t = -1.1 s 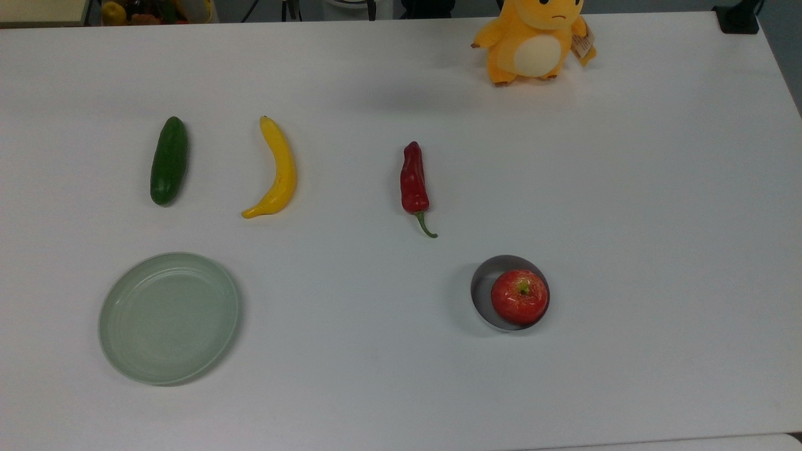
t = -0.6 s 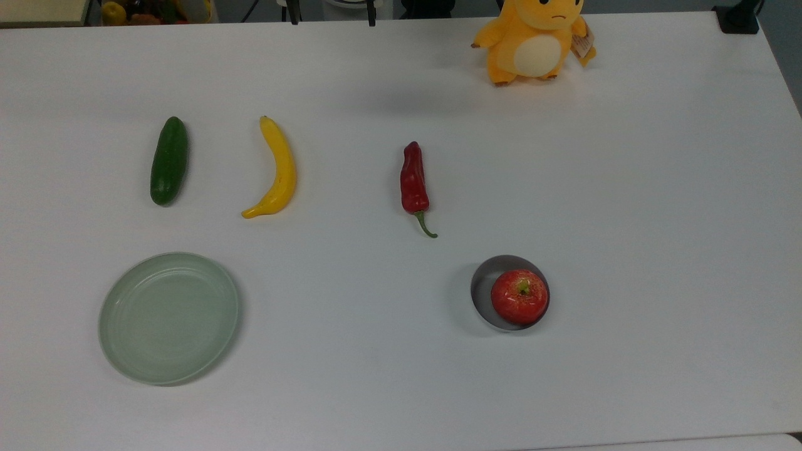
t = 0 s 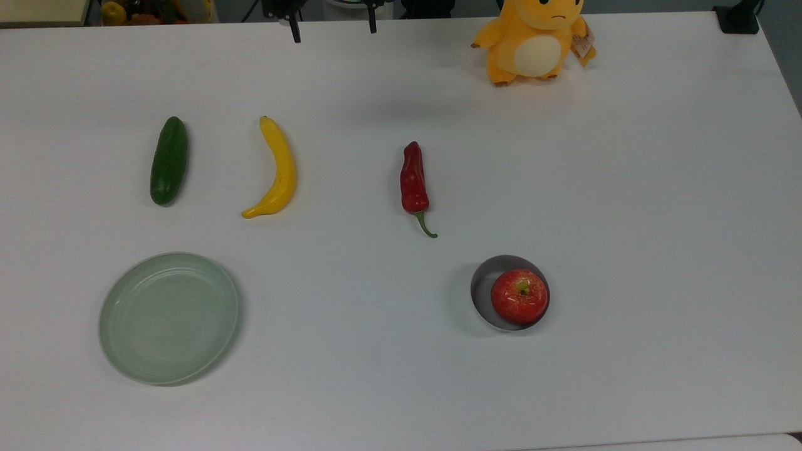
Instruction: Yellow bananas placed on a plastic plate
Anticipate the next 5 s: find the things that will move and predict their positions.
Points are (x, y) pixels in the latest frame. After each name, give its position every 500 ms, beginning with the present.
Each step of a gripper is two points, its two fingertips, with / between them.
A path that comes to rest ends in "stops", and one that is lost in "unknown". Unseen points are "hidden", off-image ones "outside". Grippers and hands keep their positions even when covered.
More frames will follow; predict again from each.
yellow banana: (279, 173) (279, 173) (279, 173) (279, 173) (279, 173) (277, 173) (275, 173) (217, 191) (149, 263) (148, 307) (169, 323)
gripper: (299, 36)/(368, 28) (285, 65)/(350, 56) (243, 117)/(304, 114) (245, 155)/(300, 153) (256, 168)/(306, 164) (271, 171)/(295, 169) (274, 171)/(290, 170) (224, 185)/(241, 185) (159, 263)/(177, 265) (158, 306)/(175, 311) (176, 319)/(192, 323)

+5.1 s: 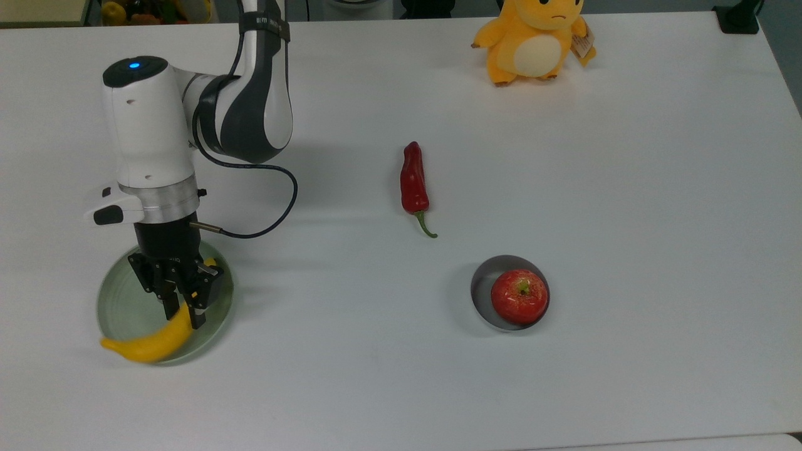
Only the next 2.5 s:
gripper: (175, 318)/(196, 324) (152, 305)/(200, 321) (149, 238)/(206, 251) (218, 52)/(284, 59) outside (295, 13)/(368, 6)

